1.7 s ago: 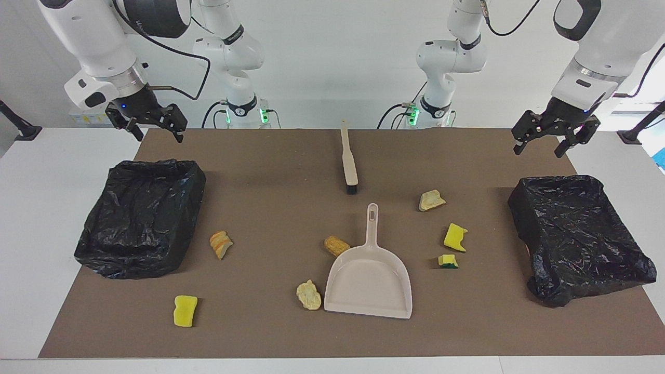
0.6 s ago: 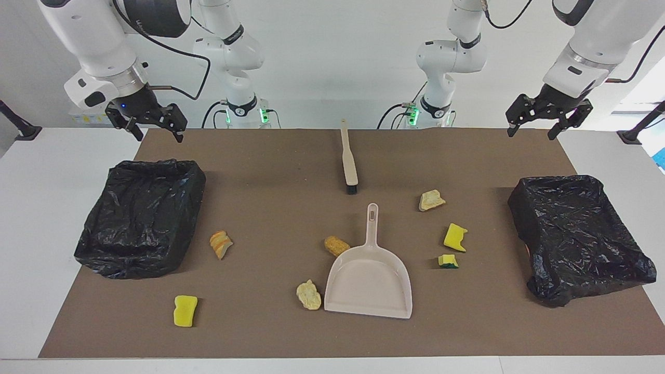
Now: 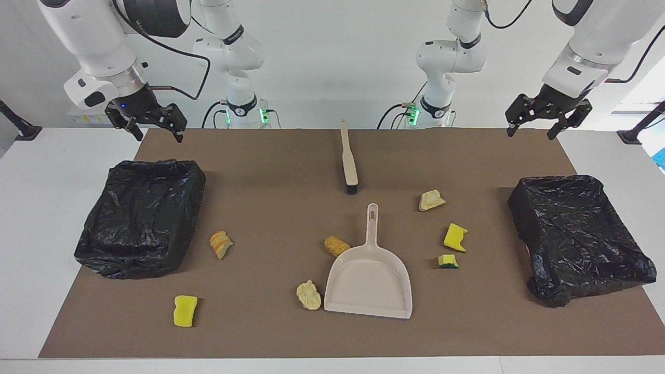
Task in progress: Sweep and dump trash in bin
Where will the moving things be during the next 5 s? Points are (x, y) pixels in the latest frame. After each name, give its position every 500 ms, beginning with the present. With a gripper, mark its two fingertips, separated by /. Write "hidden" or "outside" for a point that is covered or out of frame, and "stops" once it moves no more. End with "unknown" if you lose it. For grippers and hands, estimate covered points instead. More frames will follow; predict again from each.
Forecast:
beige dustpan: (369, 273) (369, 273) (369, 273) (369, 273) (369, 273) (369, 273) (369, 273) (369, 272) (364, 272) (353, 266) (341, 250)
pale yellow bread slice: (309, 295) (309, 295) (309, 295) (309, 295) (309, 295) (309, 295) (309, 295) (309, 295) (274, 275) (248, 260) (248, 260)
robot's left gripper: (512, 134)/(550, 136) (513, 134)/(550, 136) (502, 133)/(539, 136) (442, 134)/(475, 136) (406, 129)/(437, 131) (380, 129)/(408, 131) (354, 131)/(379, 132) (339, 136)/(364, 137) (335, 136)/(359, 137) (336, 136)/(356, 136) (341, 138)/(350, 138)
robot's right gripper: (142, 139)/(179, 140) (142, 138)/(179, 140) (160, 141)/(196, 142) (215, 174)/(250, 177) (259, 202)/(292, 208) (312, 224)/(342, 230) (347, 228)/(377, 234) (354, 227)/(381, 231) (360, 232)/(371, 233) (347, 225)/(359, 225) (319, 207)/(330, 204)

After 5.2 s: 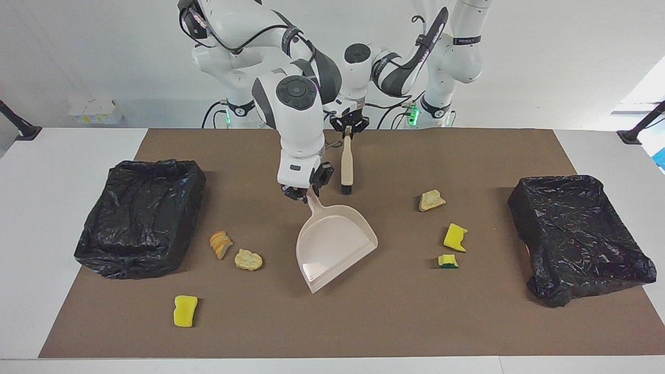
beige dustpan: (334, 240) (327, 229) (326, 216) (344, 205) (346, 201) (344, 201) (347, 201) stops
beige hand brush: (347, 160) (354, 162) (392, 171) (446, 191) (477, 207) (460, 205) (425, 197) (391, 187) (392, 182) (422, 191) (466, 216)
pale bread chunk: (431, 199) (431, 199) (431, 199) (431, 199) (431, 199) (431, 199) (406, 195) (372, 189) (360, 187) stops
notched yellow sponge piece: (455, 237) (455, 237) (455, 237) (455, 237) (454, 237) (450, 238) (418, 233) (383, 225) (374, 213) (377, 208) (378, 209)
robot's left gripper: (343, 138)/(350, 138) (354, 138)/(360, 139) (393, 141)/(400, 142) (448, 160)/(456, 161) (473, 175)/(481, 175) (457, 173)/(465, 173) (418, 168)/(425, 168) (386, 157)/(393, 158) (387, 146)/(394, 147) (415, 155)/(423, 156) (472, 182)/(480, 184)
robot's right gripper: (304, 201)/(314, 196) (292, 204)/(297, 195) (277, 205)/(279, 195) (315, 192)/(317, 183) stops

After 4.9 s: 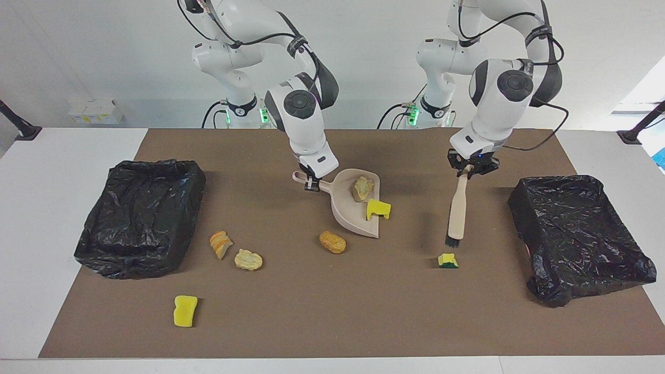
beige dustpan: (349, 201) (349, 201) (349, 201) (349, 201) (349, 202) (350, 203) (352, 205) (354, 208) (354, 208) (342, 209) (325, 209)
beige hand brush: (458, 209) (493, 239) (475, 249) (445, 237) (409, 217) (388, 205) (375, 189) (380, 170) (386, 168) (390, 170) (391, 171)
pale bread chunk: (363, 188) (363, 188) (363, 188) (363, 188) (363, 189) (361, 188) (354, 187) (355, 189) (355, 189) (344, 189) (329, 188)
notched yellow sponge piece: (378, 209) (378, 209) (378, 209) (378, 207) (376, 205) (371, 201) (359, 199) (360, 198) (361, 201) (349, 205) (333, 207)
yellow and green sponge piece: (448, 261) (448, 261) (447, 262) (425, 247) (392, 224) (375, 214) (359, 213) (364, 209) (365, 212) (350, 220) (331, 227)
robot's left gripper: (459, 175)/(468, 177) (497, 204)/(506, 207) (490, 220)/(498, 224) (457, 208)/(464, 212) (419, 188)/(426, 191) (391, 176)/(398, 178) (374, 159)/(382, 161) (380, 135)/(388, 137) (381, 135)/(389, 136) (384, 142)/(391, 140) (377, 143)/(384, 141)
robot's right gripper: (317, 191)/(319, 182) (317, 191)/(319, 182) (317, 191)/(319, 182) (317, 191)/(319, 182) (316, 192)/(318, 184) (316, 195)/(318, 187) (318, 196)/(320, 188) (320, 197)/(322, 189) (320, 197)/(322, 189) (315, 201)/(318, 192) (283, 200)/(286, 191)

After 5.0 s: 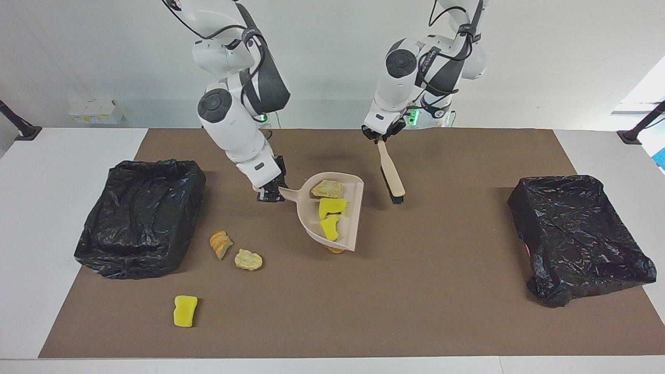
beige dustpan: (323, 209) (285, 201) (227, 196) (159, 179) (118, 182) (95, 185) (81, 178) (95, 173) (155, 182) (214, 196) (277, 214)
beige hand brush: (390, 170) (358, 158) (349, 152) (348, 151) stops
pale bread chunk: (327, 188) (288, 183) (231, 179) (165, 161) (131, 166) (149, 182) (169, 191) (169, 191) hidden (169, 191) (169, 191)
notched yellow sponge piece: (331, 207) (293, 200) (235, 195) (165, 180) (126, 183) (121, 192) (131, 192) stops
yellow and green sponge piece: (329, 226) (291, 220) (232, 215) (159, 198) (118, 203) (113, 212) (110, 215) (122, 224) stops
robot's left gripper: (375, 142)/(382, 141) (349, 134)/(356, 134) (341, 128)/(348, 128) (340, 127)/(347, 127) (334, 132)/(358, 132) (357, 160)/(384, 161) (412, 166)/(444, 169) (478, 140)/(514, 143) (515, 131)/(553, 133) (514, 126)/(552, 129) (514, 124)/(552, 128)
robot's right gripper: (281, 200)/(284, 191) (240, 201)/(242, 191) (181, 198)/(183, 188) (106, 173)/(110, 163) (60, 166)/(65, 156) (43, 164)/(49, 153) (27, 150)/(34, 140) (45, 139)/(53, 129) (109, 152)/(116, 142) (173, 157)/(184, 151) (256, 172)/(268, 169)

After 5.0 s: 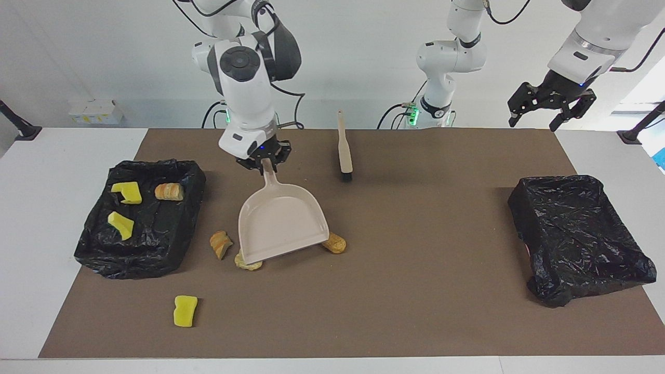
beige dustpan: (281, 215) (328, 212) (353, 197) (360, 203) (358, 215) (356, 227) (354, 234) stops
golden brown nugget: (332, 242) (332, 242) (332, 243) (332, 246) (331, 256) (334, 277) (336, 293) stops
robot's left gripper: (514, 124)/(552, 128) (514, 124)/(552, 128) (514, 124)/(552, 128) (514, 124)/(552, 128) (514, 124)/(552, 128) (514, 124)/(552, 128) (514, 124)/(552, 128) (514, 124)/(552, 128) (507, 124)/(545, 128) (466, 131)/(504, 137) (404, 154)/(437, 158)
robot's right gripper: (261, 173)/(272, 170) (319, 172)/(329, 171) (345, 158)/(356, 157) (358, 162)/(368, 161) (350, 182)/(360, 183) (346, 199)/(360, 198) (336, 189)/(365, 188) (332, 159)/(360, 158) (336, 137)/(362, 136) (335, 129)/(359, 129) (337, 130)/(353, 131)

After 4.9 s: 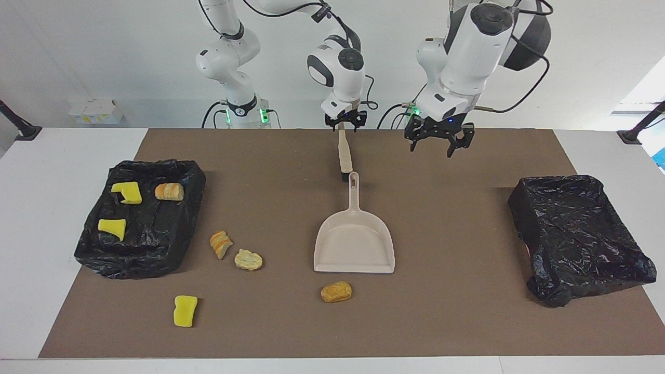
beige dustpan: (354, 234) (354, 234) (354, 234) (354, 234) (354, 234) (354, 235) (353, 238) (362, 241) (374, 244) (380, 246) (396, 258)
beige hand brush: (344, 149) (344, 151) (334, 153) (298, 166) (260, 187) (219, 235) (194, 270) (189, 283) (222, 273) (265, 252) (241, 235)
pale yellow bread slice: (248, 260) (248, 260) (248, 260) (248, 260) (248, 260) (248, 260) (248, 260) (248, 260) (250, 259) (282, 252) (285, 251)
oblong yellow sponge piece: (185, 311) (185, 311) (185, 311) (185, 311) (185, 311) (185, 311) (185, 311) (188, 309) (212, 301) (255, 280) (272, 271)
robot's left gripper: (416, 149)/(450, 155) (367, 162)/(397, 165) (340, 178)/(369, 181) (341, 187)/(369, 189) (342, 192)/(367, 194) (348, 195)/(363, 196) (356, 198)/(365, 200) (380, 200)/(389, 204) (405, 208)/(412, 214) (419, 216)/(425, 223) (439, 231)/(445, 240)
robot's right gripper: (335, 130)/(355, 130) (342, 130)/(349, 131) (335, 130)/(341, 131) (295, 133)/(302, 134) (259, 160)/(267, 161) (223, 201)/(231, 202) (195, 234)/(204, 235) (185, 248)/(194, 249) (221, 239)/(230, 239) (264, 219)/(272, 217) (236, 198)/(245, 197)

